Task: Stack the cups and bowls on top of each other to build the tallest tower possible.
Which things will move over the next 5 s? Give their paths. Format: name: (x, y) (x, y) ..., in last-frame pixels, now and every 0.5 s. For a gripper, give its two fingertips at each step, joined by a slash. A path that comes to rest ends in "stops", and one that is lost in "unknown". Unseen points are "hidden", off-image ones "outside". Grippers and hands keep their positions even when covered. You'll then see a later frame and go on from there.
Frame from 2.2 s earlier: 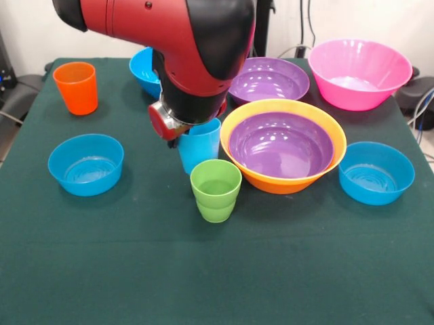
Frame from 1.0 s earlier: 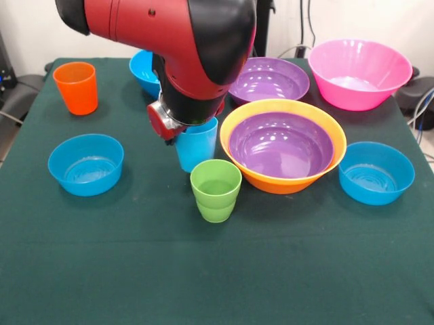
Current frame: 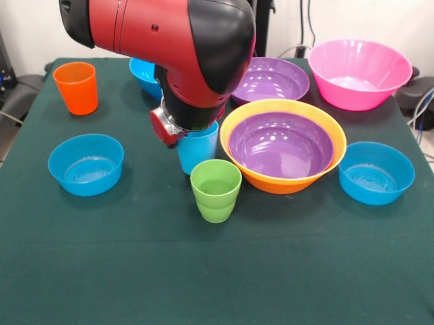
blue plastic cup: (197, 146) (195, 155) (195, 156) (197, 156) (198, 155) (197, 154) (198, 153) (201, 151) stops
gripper: (179, 142)/(179, 142) (177, 152)/(177, 152) (177, 155)/(177, 155) (179, 156)/(179, 156) (179, 154)/(179, 154) (178, 152)/(178, 152) (180, 151)/(180, 151) (184, 149)/(184, 149) stops

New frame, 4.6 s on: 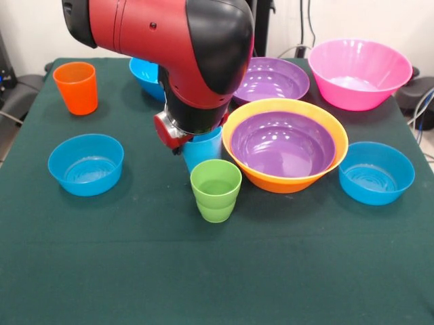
gripper: (184, 149)/(184, 149) (183, 148)/(183, 148) (192, 143)/(171, 153) (192, 142)/(171, 152) (193, 126)/(172, 136) (190, 103)/(167, 112) (187, 97)/(163, 106) (184, 105)/(161, 114) (185, 121)/(163, 130) (185, 131)/(163, 140) (185, 145)/(164, 154)

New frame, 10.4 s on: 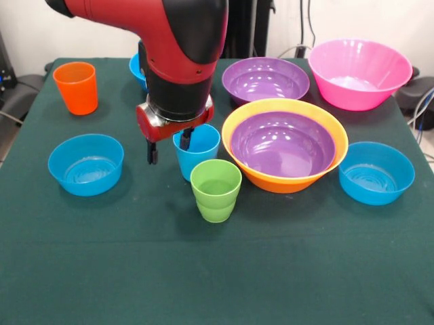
gripper: (182, 150)/(160, 159) (180, 142)/(156, 151) (183, 134)/(158, 143) (189, 114)/(164, 122) (177, 105)/(151, 113) (142, 109)/(114, 116) (123, 135)/(95, 143) (138, 169)/(111, 179) (138, 180)/(114, 192) (139, 173)/(117, 189) (136, 172)/(114, 188)

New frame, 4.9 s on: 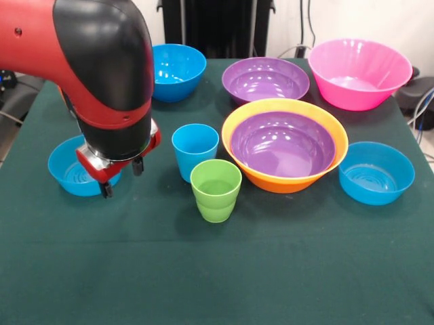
gripper: (137, 173)/(116, 189) (127, 166)/(102, 182) (110, 160)/(82, 174) (99, 159)/(72, 171) (110, 160)/(83, 172) (136, 162)/(112, 175) (141, 163)/(118, 176) (145, 157)/(123, 171) (154, 142)/(134, 155) (164, 139)/(145, 152) (163, 129)/(144, 141)

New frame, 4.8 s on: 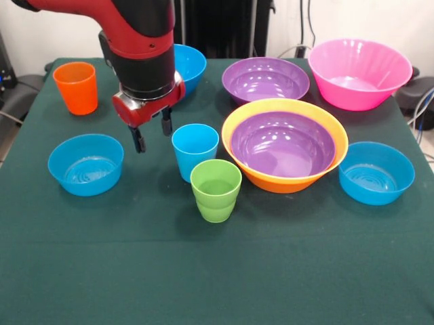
gripper: (167, 134)/(148, 146) (139, 116)/(119, 127) (110, 106)/(88, 116) (118, 116)/(95, 126) (119, 124)/(96, 133) (131, 130)/(109, 140) (145, 139)/(125, 150) (139, 144)/(121, 155) (125, 142)/(106, 152) (116, 143)/(98, 153) (119, 147)/(106, 154)

